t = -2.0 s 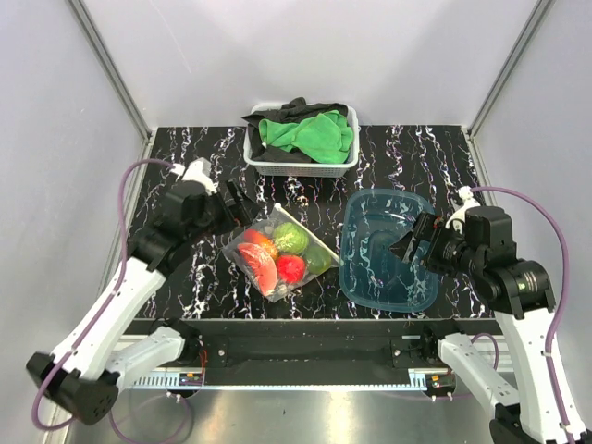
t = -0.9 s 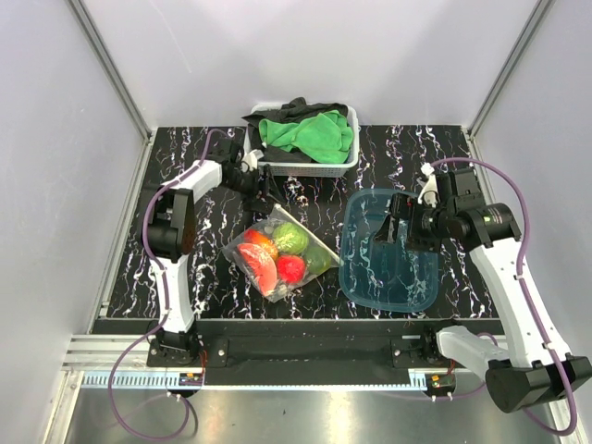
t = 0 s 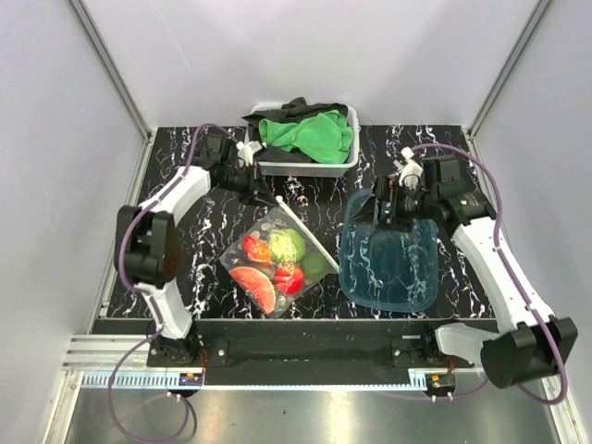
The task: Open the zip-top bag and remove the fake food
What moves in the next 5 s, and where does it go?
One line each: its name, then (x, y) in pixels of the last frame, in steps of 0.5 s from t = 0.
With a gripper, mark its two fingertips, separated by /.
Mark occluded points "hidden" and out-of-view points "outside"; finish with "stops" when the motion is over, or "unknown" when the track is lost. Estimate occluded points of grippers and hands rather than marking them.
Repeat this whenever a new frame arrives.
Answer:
robot's left gripper: (278, 205)/(278, 205) (284, 203)/(284, 203) (286, 210)/(286, 210) (285, 209)/(285, 209) (285, 209)/(285, 209) (283, 211)/(286, 210) (281, 216)/(285, 216) (278, 213)/(278, 213) (275, 208)/(277, 207) (283, 204)/(284, 204) (284, 205)/(284, 205)
robot's right gripper: (352, 220)/(374, 227) (310, 200)/(325, 201) (294, 197)/(298, 196) (285, 199)/(286, 198) (286, 203)/(287, 202) (286, 205)/(286, 205) (286, 205)/(286, 205) (288, 207)/(288, 207) (289, 207)/(289, 207) (287, 202)/(287, 202) (286, 202)/(287, 202)

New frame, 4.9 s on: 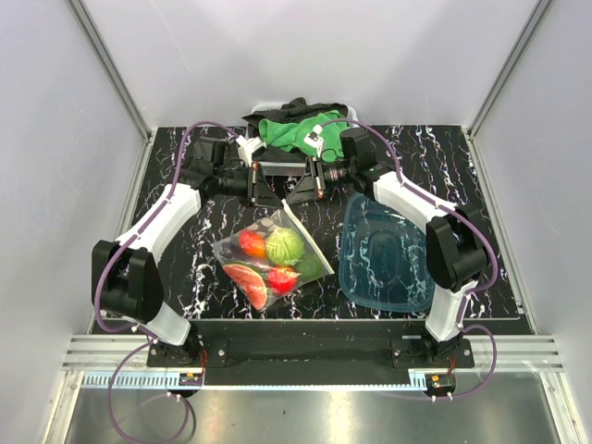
clear zip-top bag: (273, 257) (273, 257) (273, 257) (273, 257) (271, 251) (270, 246) (268, 244) (265, 242) (267, 243) (271, 246) (273, 249)
light green toy cabbage: (285, 247) (285, 247) (285, 247) (284, 247) (280, 244) (278, 241) (277, 238) (277, 235) (278, 236) (282, 235) (283, 237)
green-yellow toy citrus: (309, 265) (309, 266) (309, 267) (309, 267) (305, 268) (297, 270) (297, 263) (299, 256) (300, 258) (301, 259) (300, 263)
red toy apple: (282, 279) (282, 279) (282, 279) (282, 279) (276, 276) (270, 272) (270, 268) (271, 265) (272, 266) (274, 267) (274, 270)
orange-red toy mango: (253, 244) (253, 244) (253, 244) (252, 245) (251, 237) (255, 229) (250, 229) (245, 231) (246, 231) (251, 230) (254, 231)
toy watermelon slice: (247, 284) (247, 284) (247, 284) (246, 284) (243, 275) (241, 264) (239, 262) (237, 264) (238, 264) (244, 263) (246, 264)
robot's left gripper: (283, 205)/(283, 205) (284, 206)/(284, 206) (281, 210)/(286, 209) (281, 211)/(281, 211) (277, 203)/(277, 203) (274, 193)/(274, 193) (274, 193)/(274, 193) (276, 199)/(276, 199) (276, 199)/(276, 199) (263, 203)/(284, 202) (257, 220)/(286, 220)
robot's right gripper: (286, 202)/(287, 202) (286, 203)/(286, 203) (285, 203)/(285, 203) (285, 205)/(285, 205) (294, 221)/(294, 221) (315, 274)/(315, 274) (310, 269)/(319, 268) (310, 223)/(322, 223) (302, 237)/(312, 235) (300, 233)/(300, 233) (297, 234)/(297, 234)

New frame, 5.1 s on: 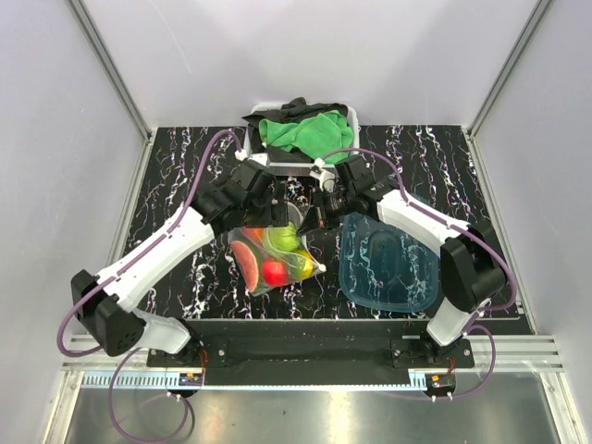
light green toy cabbage: (283, 238) (281, 236) (282, 236) (291, 248) (295, 253) (296, 250) (294, 248) (299, 239) (305, 229) (340, 221) (366, 261)
green-yellow toy citrus: (300, 265) (294, 265) (291, 266) (295, 278) (296, 281) (305, 275) (311, 271) (310, 267) (307, 263) (304, 257) (298, 253)
orange-red toy mango: (254, 232) (257, 232) hidden (272, 238) (275, 242) (275, 242) (269, 240) (269, 243) (270, 247) stops
robot's left gripper: (253, 219)/(284, 218) (257, 226)/(276, 225) (269, 229)/(270, 229) (274, 237)/(274, 237) (287, 234)/(287, 234) (295, 229)/(295, 229) (298, 232)/(298, 232) (296, 234)/(296, 234) (287, 232)/(287, 232) (280, 235)/(280, 235) (280, 234)/(280, 234)
robot's right gripper: (298, 234)/(298, 234) (300, 234)/(300, 234) (302, 235)/(302, 235) (317, 237)/(331, 238) (311, 245)/(324, 245) (297, 250)/(317, 252) (287, 251)/(312, 253) (295, 249)/(301, 250) (297, 239)/(302, 239) (343, 214)/(350, 215) (367, 263)/(375, 265)

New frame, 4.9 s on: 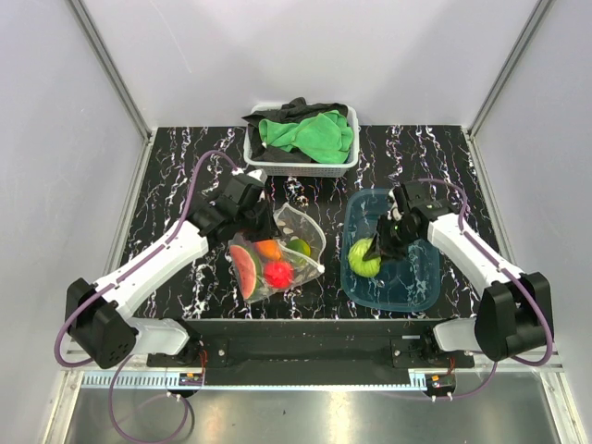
clear zip-top bag: (278, 253) (279, 253) (283, 252) (279, 253) (272, 257) (269, 263) (268, 265) (268, 267) (269, 268) (271, 266) (289, 260)
light green toy cabbage: (365, 257) (367, 273) stops
green-yellow toy citrus: (298, 253) (300, 254) (303, 255) (302, 254) (296, 261) (290, 261) (288, 259) (289, 257) (290, 255) (294, 245) (337, 208)
red toy apple: (278, 274) (276, 274) (277, 273) (276, 271) (271, 274) (267, 281) (266, 283) (266, 284) (266, 285) (269, 282) (284, 279)
orange-red toy mango: (268, 249) (272, 248) (278, 246) (274, 246) (263, 249) (255, 254) (254, 257) (254, 258) (255, 259) (262, 259) (288, 251)
toy watermelon slice: (245, 270) (247, 268) (251, 266) (249, 267) (240, 271) (236, 276) (236, 278) (235, 280) (235, 280) (238, 279) (258, 275)
robot's left gripper: (280, 234)/(280, 234) (279, 234)/(279, 234) (274, 230)/(274, 230) (273, 229)/(273, 229) (277, 232)/(277, 232) (279, 239)/(279, 239) (277, 244)/(277, 244) (278, 245)/(278, 245) (278, 249)/(278, 249) (274, 244)/(274, 244) (282, 241)/(282, 241)
robot's right gripper: (367, 260)/(374, 263) (362, 249)/(388, 256) (315, 233)/(330, 231) (295, 250)/(314, 247) (285, 255)/(306, 251) (280, 257)/(294, 255) (285, 253)/(288, 252) (270, 268)/(290, 266) (272, 265)/(285, 264) (280, 256)/(298, 252) (334, 208)/(355, 207)

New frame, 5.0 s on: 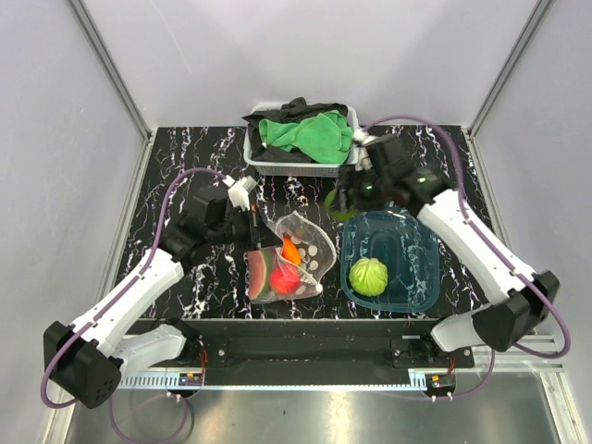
green-yellow toy citrus: (341, 204) (388, 220) (405, 222) (406, 222) (402, 223) hidden (402, 223) (402, 222) (402, 222) (402, 222) hidden
red toy apple: (285, 278) (287, 279) (292, 280) (294, 281) (294, 281) (297, 280) (297, 280) (300, 282) (301, 280) (302, 265) (307, 249)
orange-red toy mango: (290, 251) (292, 251) (295, 251) (296, 252) (295, 252) (295, 252) (298, 254) (305, 258) (305, 260) (298, 257) (296, 258)
robot's left gripper: (282, 241)/(282, 241) (281, 240)/(281, 240) (282, 241)/(282, 241) (282, 241)/(282, 241) (284, 241)/(284, 241) (287, 237)/(287, 237) (293, 234)/(293, 234) (295, 242)/(295, 242) (296, 246)/(296, 246) (290, 244)/(290, 244) (282, 253)/(282, 253)
robot's right gripper: (334, 208)/(355, 207) (388, 220)/(410, 226) (387, 225)/(413, 231) (381, 218)/(412, 225) (314, 220)/(331, 221) (309, 256)/(315, 256) (294, 271)/(310, 269) (293, 281)/(314, 279) (291, 283)/(309, 282) (290, 269)/(309, 266) (295, 254)/(316, 250)

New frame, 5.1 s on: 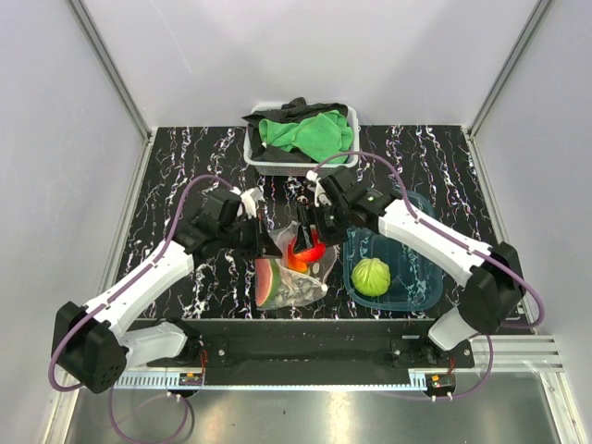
clear zip-top bag: (294, 267) (293, 267) (292, 268) (291, 268) (290, 267) (288, 271) (287, 274) (289, 276) stops
red toy apple: (308, 247) (377, 244) (400, 257) (406, 262) (411, 263) stops
orange-red toy mango: (296, 259) (294, 260) (294, 261) (293, 260) (291, 258) (286, 260) (282, 263) (277, 263) (274, 266) (268, 268) (274, 271)
toy watermelon slice: (267, 281) (266, 282) (265, 283) (263, 283) (262, 283) (261, 287) (260, 291) (265, 298) (271, 305) stops
robot's left gripper: (281, 254)/(281, 254) (280, 254)/(280, 254) (280, 256)/(280, 256) (278, 255)/(278, 255) (276, 253)/(276, 253) (279, 251)/(279, 251) (291, 248)/(291, 248) (300, 247)/(300, 247) (300, 250)/(300, 250) (296, 258)/(296, 258) (293, 258)/(293, 258)
robot's right gripper: (297, 251)/(319, 247) (365, 232)/(391, 237) (393, 256)/(418, 264) (382, 260)/(413, 269) (380, 239)/(412, 249) (308, 235)/(324, 235) (292, 259)/(305, 259) (283, 268)/(300, 269) (275, 267)/(296, 270) (268, 258)/(282, 266) (284, 260)/(287, 262)

